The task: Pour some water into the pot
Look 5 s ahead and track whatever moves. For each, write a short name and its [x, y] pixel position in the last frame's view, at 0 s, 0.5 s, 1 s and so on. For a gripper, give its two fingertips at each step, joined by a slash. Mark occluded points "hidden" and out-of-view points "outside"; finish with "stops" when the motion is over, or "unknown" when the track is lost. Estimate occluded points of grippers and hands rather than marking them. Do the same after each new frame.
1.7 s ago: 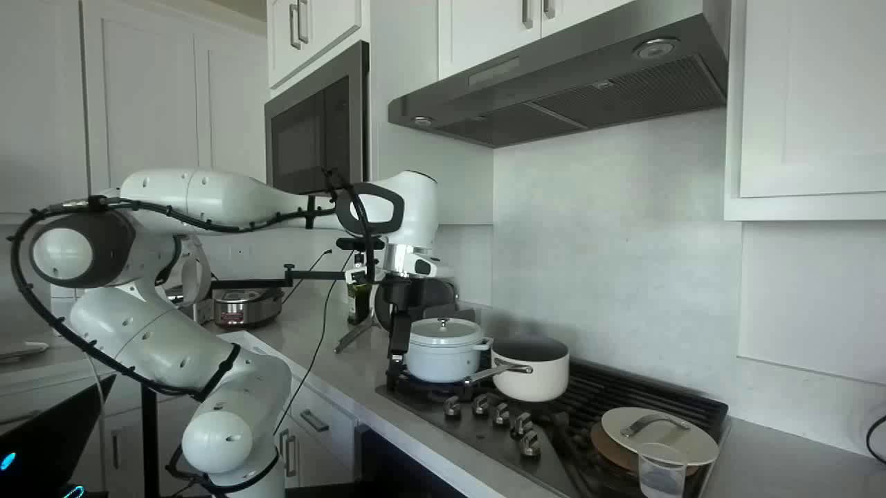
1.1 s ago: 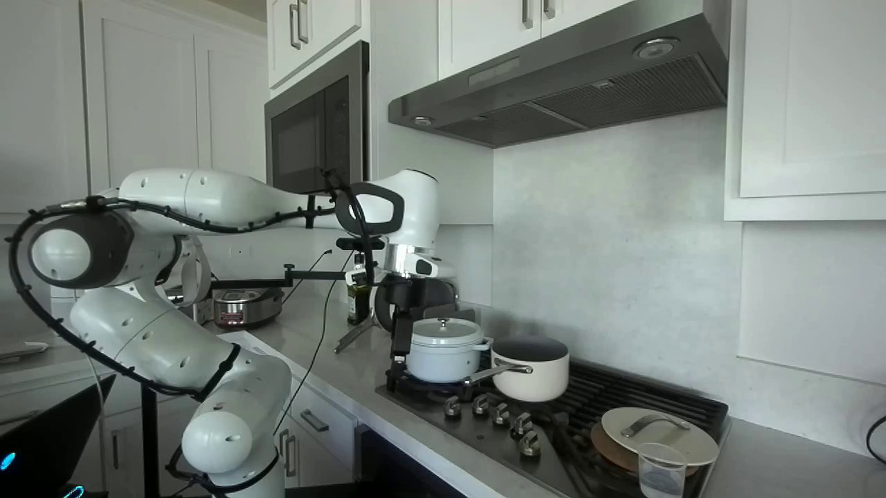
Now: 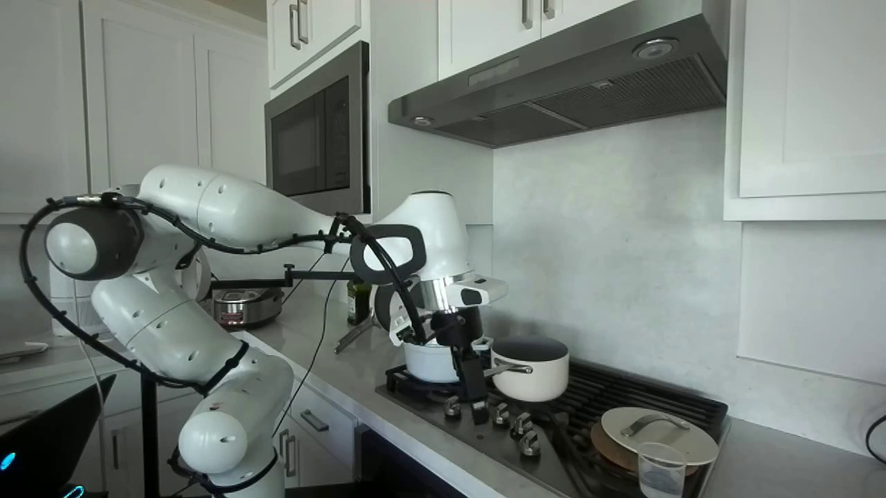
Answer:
gripper: [484, 421]/[471, 398] [501, 446]/[488, 419] [536, 438]/[517, 414] [565, 480]/[540, 446] [569, 497]/[542, 458] [580, 488]/[548, 453] outside/[561, 463] outside/[570, 484] outside/[576, 487] outside/[575, 478] outside/[585, 485]

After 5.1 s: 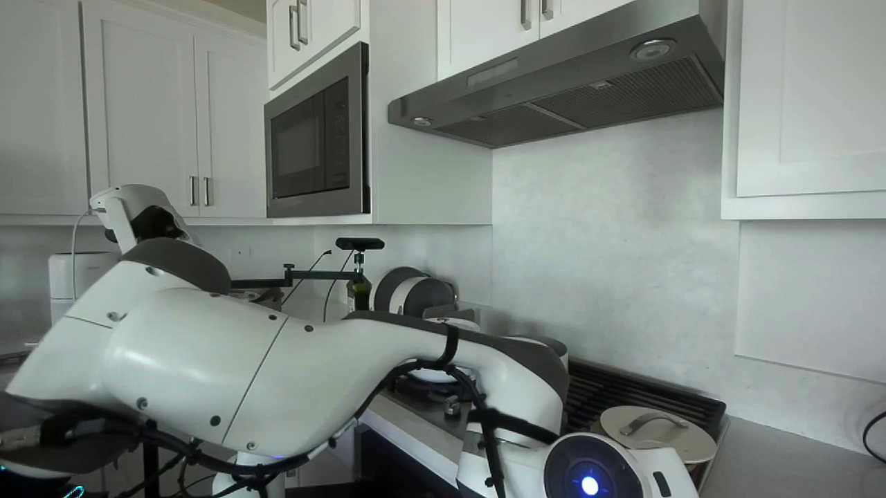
gripper: outside/[587, 482] outside/[590, 482] outside/[592, 483] outside/[602, 470] outside/[620, 468] outside/[622, 469] [682, 497]/[620, 467] [688, 486]/[626, 460] [687, 483]/[633, 460] [681, 478]/[642, 462] [680, 476]/[642, 460]

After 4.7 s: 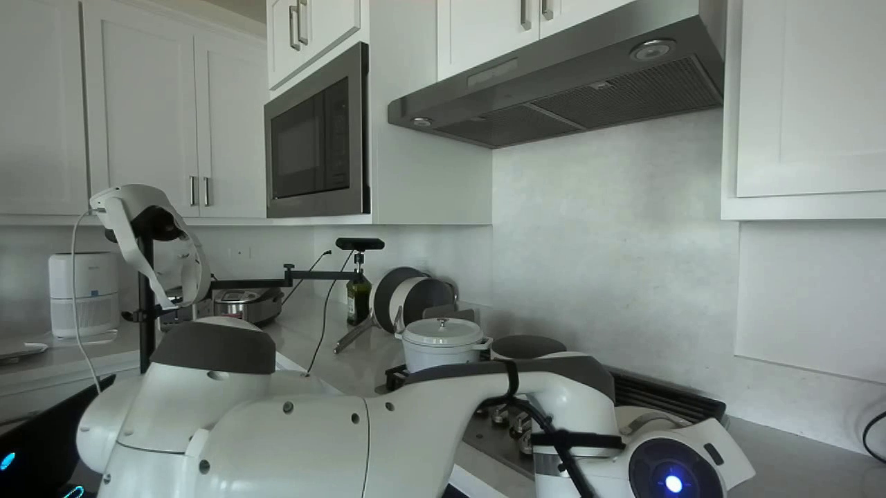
clear plastic measuring cup: hidden hidden hidden hidden hidden hidden [577, 393] [577, 389] [588, 378] stops
gripper: [680, 477]/[642, 461] [682, 473]/[644, 458] [676, 451]/[638, 436] [660, 431]/[624, 416] [646, 432]/[610, 419] [613, 408]/[580, 399] [597, 393]/[564, 387] [595, 388]/[562, 385] [605, 374]/[572, 378] [607, 360]/[577, 368] [606, 366]/[575, 374]

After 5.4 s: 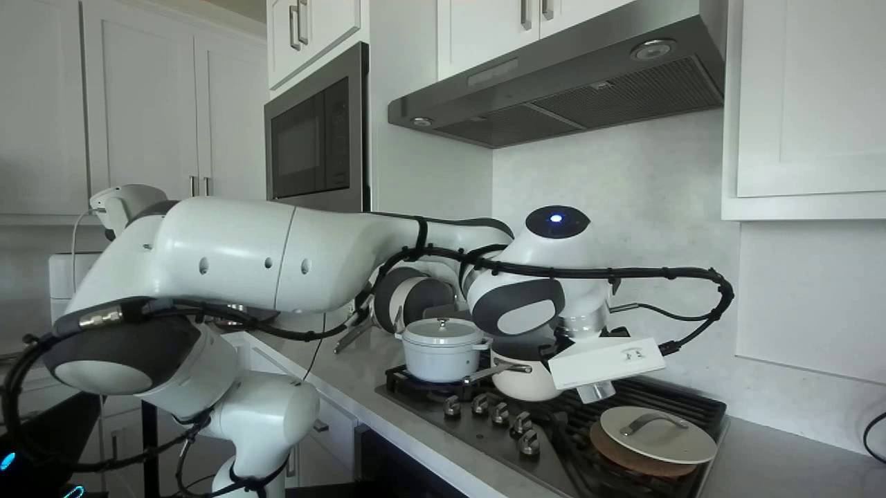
clear plastic measuring cup: [590, 380] [579, 387] [574, 390] [572, 388] [566, 380] [560, 373] [554, 361] [549, 347] [556, 347] [560, 345] [562, 340]
gripper: [608, 373]/[576, 381] [596, 383]/[564, 388] [594, 385]/[562, 389] [594, 385]/[562, 389] [593, 384]/[562, 388] [578, 372]/[550, 377] [563, 351]/[540, 357] [558, 341]/[538, 348] [564, 342]/[547, 349] [566, 340]/[552, 347] [574, 338]/[562, 346]

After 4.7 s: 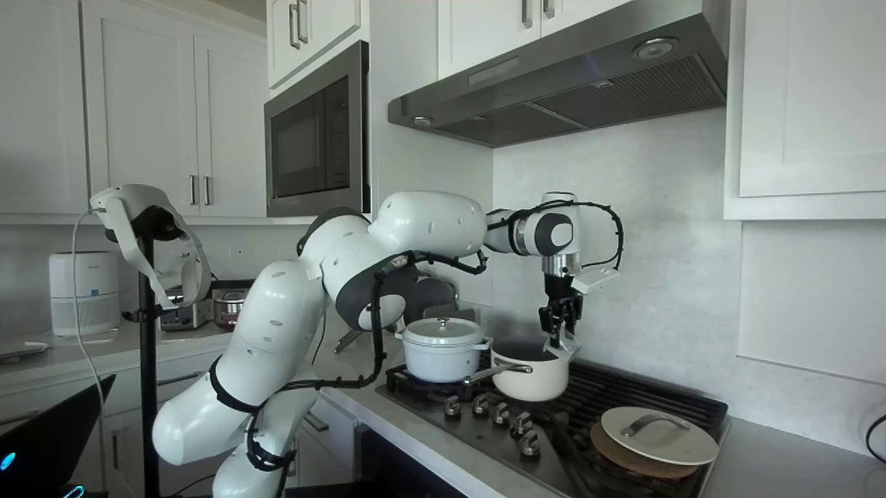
clear plastic measuring cup: [561, 343] [564, 338] [565, 331] [559, 317] [563, 311] [567, 303] [560, 301] [552, 306] [558, 312] [575, 319] [583, 322]
gripper: [569, 338]/[556, 346] [576, 337]/[566, 345] [573, 327]/[564, 336] [564, 316]/[557, 324] [564, 308]/[558, 316] [569, 298]/[564, 307] [564, 291]/[558, 300] [558, 303]/[547, 313] [567, 305]/[551, 314] [584, 315]/[563, 321] [595, 319]/[573, 323]

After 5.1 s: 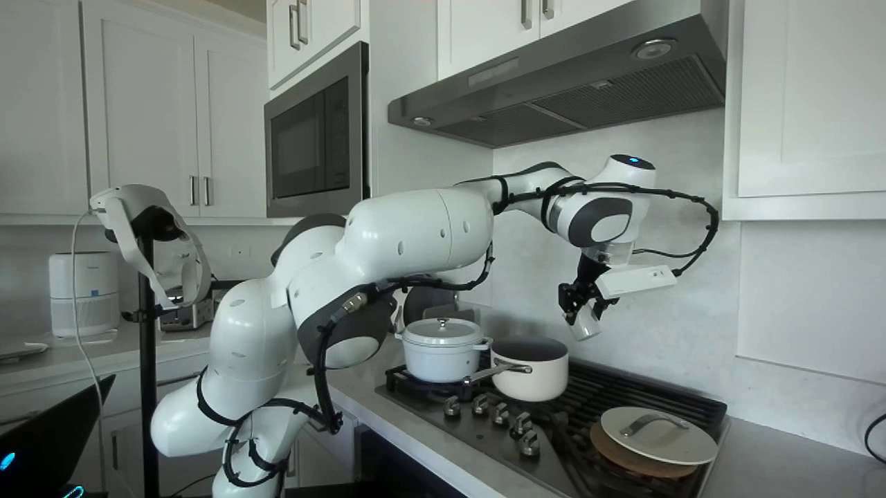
clear plastic measuring cup: [584, 322] [586, 322] [607, 316] [639, 313] [693, 318] [745, 330] hidden hidden hidden hidden hidden
gripper: [594, 317]/[572, 322] [594, 317]/[572, 322] [605, 313]/[582, 317] [654, 310]/[626, 313] [711, 315]/[676, 317] [767, 331]/[722, 328] [829, 359]/[777, 348] [863, 394]/[805, 378] outside/[843, 415] outside/[869, 457] outside/[868, 470]

